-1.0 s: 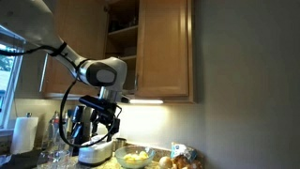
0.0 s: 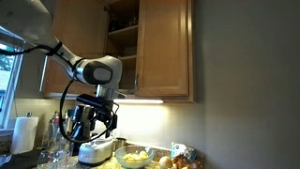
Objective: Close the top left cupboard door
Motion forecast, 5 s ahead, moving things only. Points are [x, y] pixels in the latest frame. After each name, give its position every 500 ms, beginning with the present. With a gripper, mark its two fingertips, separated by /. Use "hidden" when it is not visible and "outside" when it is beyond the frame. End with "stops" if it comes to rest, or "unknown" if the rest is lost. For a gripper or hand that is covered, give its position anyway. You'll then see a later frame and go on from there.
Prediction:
gripper: [107, 138]/[93, 131] [101, 117]/[85, 116] [96, 104]/[80, 104] [92, 102]/[76, 102] [77, 91]/[60, 91] [62, 83]/[45, 83] [62, 83]/[47, 81] [61, 86]/[45, 83] [52, 89]/[35, 87] [51, 84]/[34, 82] [55, 81]/[38, 79]

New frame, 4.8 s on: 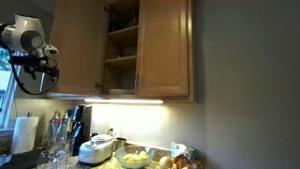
wooden cupboard door: [77, 43] [78, 43] [78, 43] [80, 42] [89, 41] [96, 40] [95, 40] [96, 40] [97, 40] [100, 40] [106, 42]
gripper: [53, 81]/[36, 79] [57, 81]/[41, 80] [61, 79]/[46, 79] [66, 75]/[52, 77] [81, 72]/[69, 74] [93, 72]/[83, 77] [70, 86]/[58, 91] [59, 94]/[47, 96] [74, 87]/[71, 88] [87, 84]/[87, 84] [113, 77]/[112, 77]

